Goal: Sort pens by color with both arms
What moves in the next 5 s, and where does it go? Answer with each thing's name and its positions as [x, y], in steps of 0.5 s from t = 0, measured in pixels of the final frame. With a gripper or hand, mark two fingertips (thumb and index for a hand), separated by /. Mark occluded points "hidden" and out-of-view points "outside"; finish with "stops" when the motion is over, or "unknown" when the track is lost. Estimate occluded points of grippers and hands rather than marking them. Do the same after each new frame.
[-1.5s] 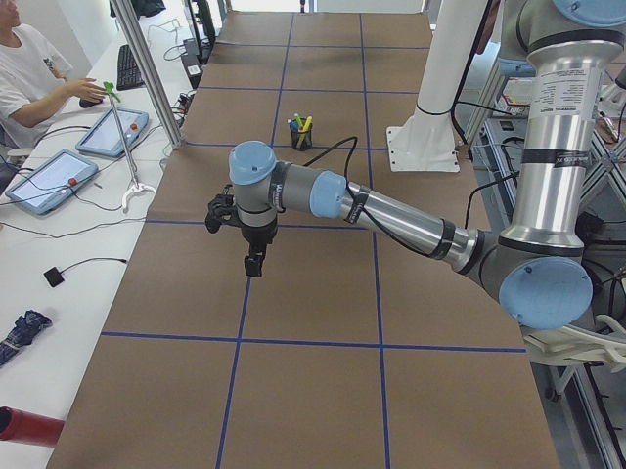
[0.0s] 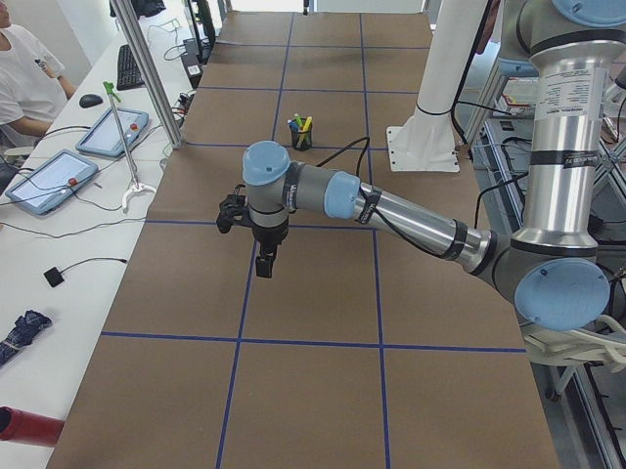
robot's left gripper: [267, 275]/[277, 245] [270, 279]/[279, 249] [270, 285]/[279, 254] stops
robot's right gripper: [307, 17]/[308, 10] [307, 22]/[307, 15] [297, 34]/[298, 28] [296, 62]/[295, 54] [292, 94]/[291, 86] [285, 120]/[282, 108] [293, 126]/[288, 115] [298, 129]/[294, 121] [296, 127]/[294, 123] [295, 126]/[292, 121] [295, 128]/[291, 119]

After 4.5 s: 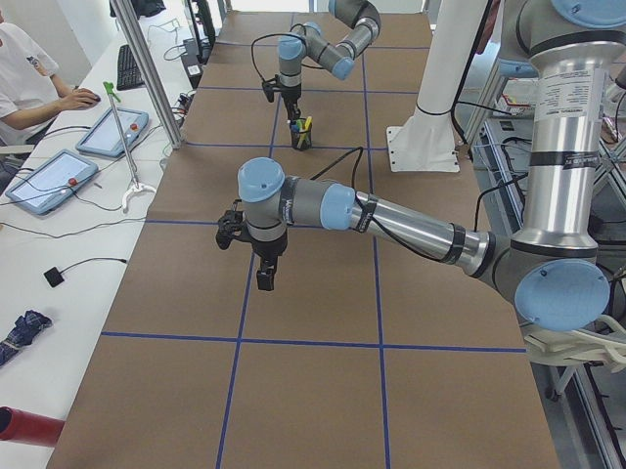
blue marker pen: [296, 132] [296, 132] [296, 132] [296, 132] [296, 131] [295, 129] [285, 114] [275, 99] [261, 95] [254, 98] [253, 102]
hand on the left: [90, 94]/[100, 99] [90, 94]/[100, 99] [90, 94]/[100, 99] [90, 94]/[100, 100] [90, 94]/[100, 100] [90, 94]/[101, 100] [90, 94]/[101, 100] [90, 94]/[101, 100] [90, 93]/[100, 98] [85, 91]/[95, 96] [77, 88]/[86, 93]
robot's right gripper: [295, 126]/[292, 121] [295, 128]/[291, 119] [293, 129]/[290, 121] [293, 129]/[290, 122] [293, 128]/[291, 123] [291, 124]/[290, 121] [291, 105]/[290, 102] [278, 85]/[277, 82] [261, 84]/[261, 82] [256, 92]/[257, 90] [256, 98]/[257, 97]

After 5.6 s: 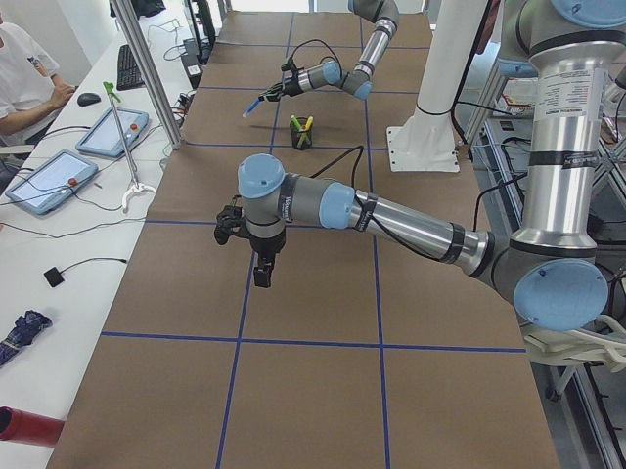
blue marker pen: [252, 107] [253, 108] [253, 109] [254, 110] [258, 114] [262, 118] [264, 120] hidden hidden [264, 120] [264, 120]
robot's left gripper: [266, 284]/[275, 253] [265, 276]/[275, 246] [263, 273]/[274, 243] [264, 272]/[274, 242] [263, 272]/[274, 242] [260, 270]/[271, 240] [253, 255]/[260, 225] [259, 200]/[260, 174] [288, 148]/[285, 126] [298, 136]/[296, 115] [304, 136]/[302, 115]
robot's right gripper: [260, 100]/[261, 98] [262, 99]/[263, 97] [262, 101]/[263, 99] [262, 105]/[263, 103] [265, 109]/[266, 107] [269, 112]/[271, 105] [274, 101]/[276, 92] [271, 80]/[273, 74] [271, 53]/[274, 48] [284, 45]/[286, 38] [292, 47]/[292, 39]

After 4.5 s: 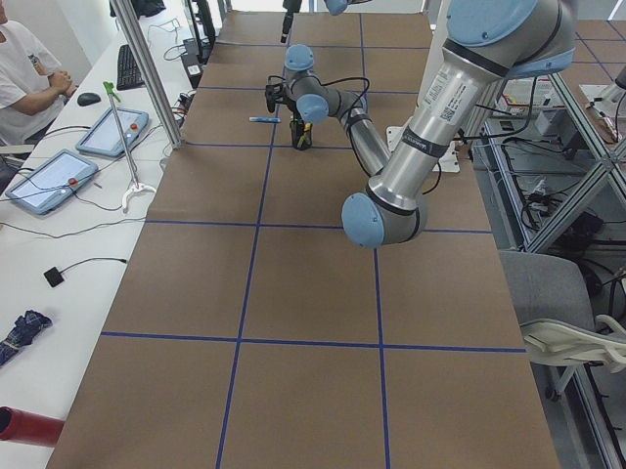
white marker with red cap: hidden hidden hidden hidden hidden hidden hidden [293, 108] [273, 106] [253, 103] [245, 109]
robot's left gripper: [298, 136]/[296, 115] [304, 136]/[302, 115] [304, 135]/[303, 118] [306, 135]/[305, 121] [306, 133]/[305, 126] [306, 130]/[305, 126] [308, 117]/[307, 113] [303, 101]/[303, 97] [279, 100]/[278, 96] [262, 99]/[261, 95] [252, 111]/[251, 107]

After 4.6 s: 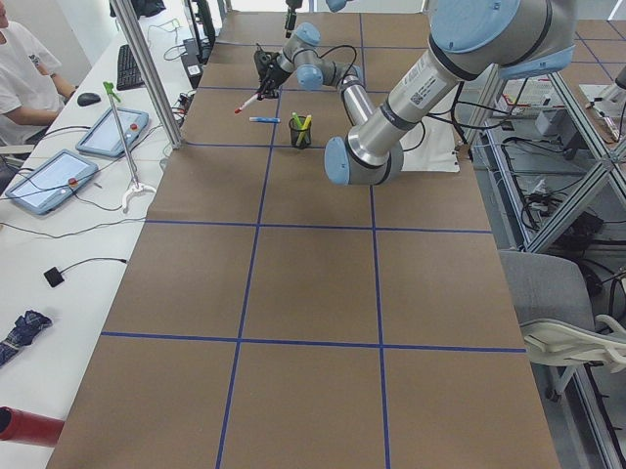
white marker with red cap: [247, 103] [244, 111] [242, 119] [249, 121] [254, 126] [256, 132] stops
robot's left gripper: [259, 100]/[258, 96] [251, 114]/[250, 110] [253, 117]/[252, 113] [260, 120]/[259, 116] [264, 122]/[262, 116] [264, 120]/[261, 106] [261, 118]/[259, 103] [265, 144]/[266, 128] [264, 163]/[264, 144] [263, 177]/[264, 157] [263, 178]/[264, 157]
robot's right gripper: [290, 40]/[289, 31] [289, 40]/[288, 31] [289, 39]/[289, 31] [289, 39]/[289, 31] [288, 40]/[288, 31] [288, 40]/[287, 31] [281, 42]/[282, 34] [283, 72]/[287, 66] [298, 100]/[301, 94] [297, 109]/[297, 104] [293, 114]/[294, 109]

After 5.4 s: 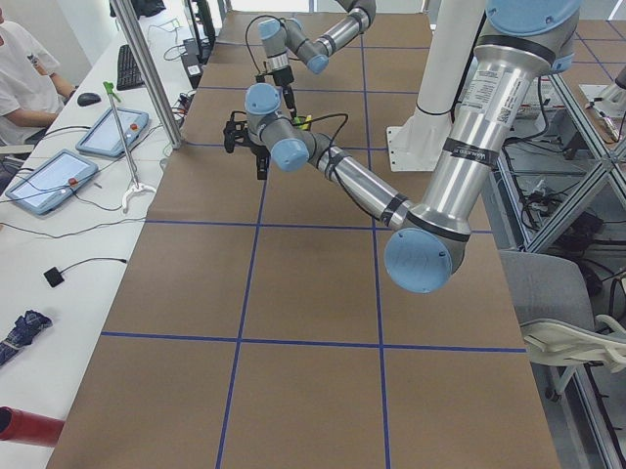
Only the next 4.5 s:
green marker pen: [300, 128] [300, 128] [300, 127] [295, 119] [291, 110] [280, 103] [260, 98] [251, 106] hidden hidden
robot's right gripper: [296, 119]/[296, 114] [298, 120]/[298, 117] [297, 119]/[297, 118] [294, 116]/[294, 115] [290, 105]/[290, 105] [279, 86]/[279, 85] [260, 85]/[260, 84] [256, 108]/[256, 106] [249, 118]/[249, 116] [247, 123]/[248, 120]

